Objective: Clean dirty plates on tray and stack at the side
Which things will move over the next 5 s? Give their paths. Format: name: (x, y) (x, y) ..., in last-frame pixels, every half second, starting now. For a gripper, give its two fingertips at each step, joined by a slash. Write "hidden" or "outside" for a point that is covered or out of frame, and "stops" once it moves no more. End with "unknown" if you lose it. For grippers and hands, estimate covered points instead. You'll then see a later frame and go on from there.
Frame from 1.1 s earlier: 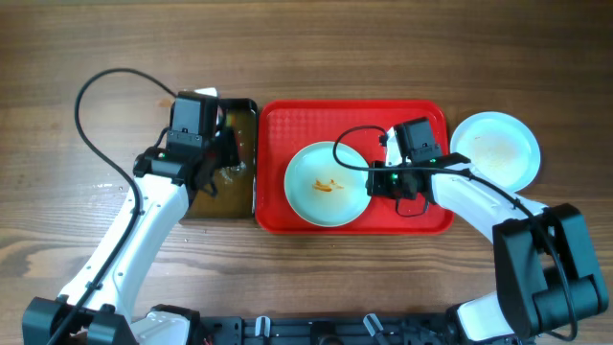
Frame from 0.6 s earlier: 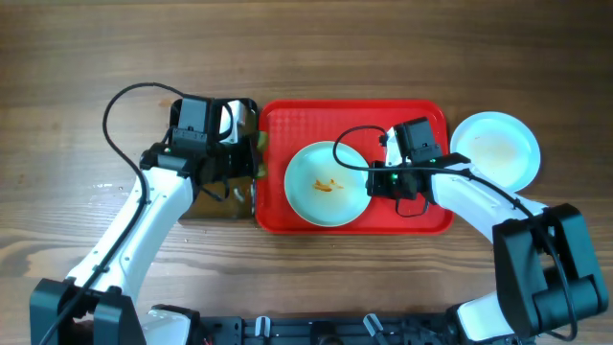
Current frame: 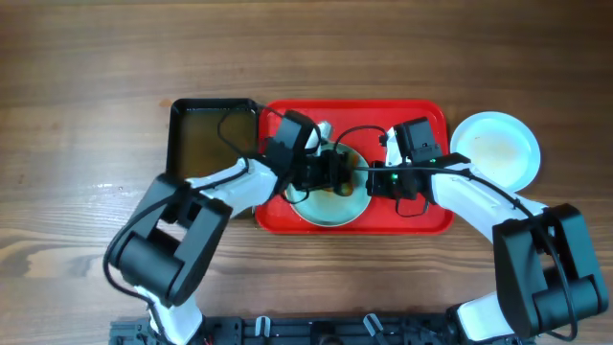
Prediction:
green and yellow sponge: (342, 175) (329, 178) (335, 181) (341, 185) (335, 188) (291, 156) (235, 162) (236, 174) (236, 174) (236, 174) (233, 166)
pale green plate: (328, 184) (328, 184) (328, 184) (328, 184) (328, 184) (326, 186) (326, 186) (326, 186) (340, 174) (328, 161) (398, 150)
robot's left gripper: (349, 176)/(349, 176) (338, 182)/(338, 182) (311, 157)/(311, 157) (350, 187)/(350, 187) (341, 191)/(341, 191) (290, 157)/(290, 157) (230, 163)/(230, 163) (224, 175)/(247, 173) stops
robot's right gripper: (368, 185)/(368, 185) (368, 185)/(368, 185) (368, 185)/(368, 185) (368, 185)/(368, 185) (368, 185)/(368, 185) (366, 186)/(366, 186) (366, 186)/(368, 186) (366, 186)/(366, 186) (399, 174)/(399, 174) (366, 140)/(366, 140) (390, 129)/(390, 129)

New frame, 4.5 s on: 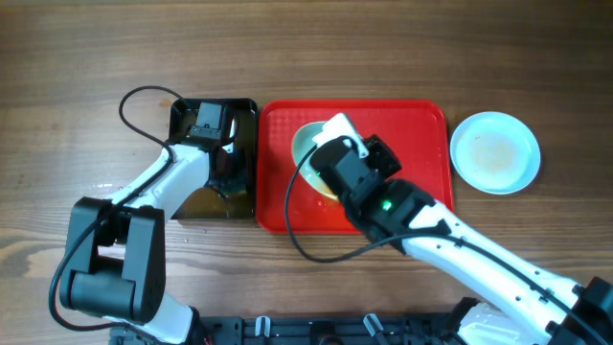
green and yellow sponge: (236, 174) (233, 166) (230, 158) (225, 151) stops
pale green plate: (328, 161) (398, 150) (468, 138) (491, 148) (495, 153) stops
robot's left gripper: (223, 174)/(248, 172) (223, 174)/(248, 172) (230, 146)/(230, 146) (209, 153)/(241, 152) (183, 199)/(224, 182) (169, 208)/(219, 198) (169, 211)/(218, 201) (169, 212)/(218, 201) (169, 212)/(218, 201) (169, 212)/(218, 201) (163, 196)/(209, 190)
robot's right gripper: (366, 140)/(366, 140) (390, 129)/(390, 129) (506, 158)/(506, 159) (529, 162)/(540, 176) (392, 170)/(435, 173) (428, 185)/(482, 180) (431, 186)/(485, 181) (447, 170)/(503, 164) (416, 184)/(467, 172) stops

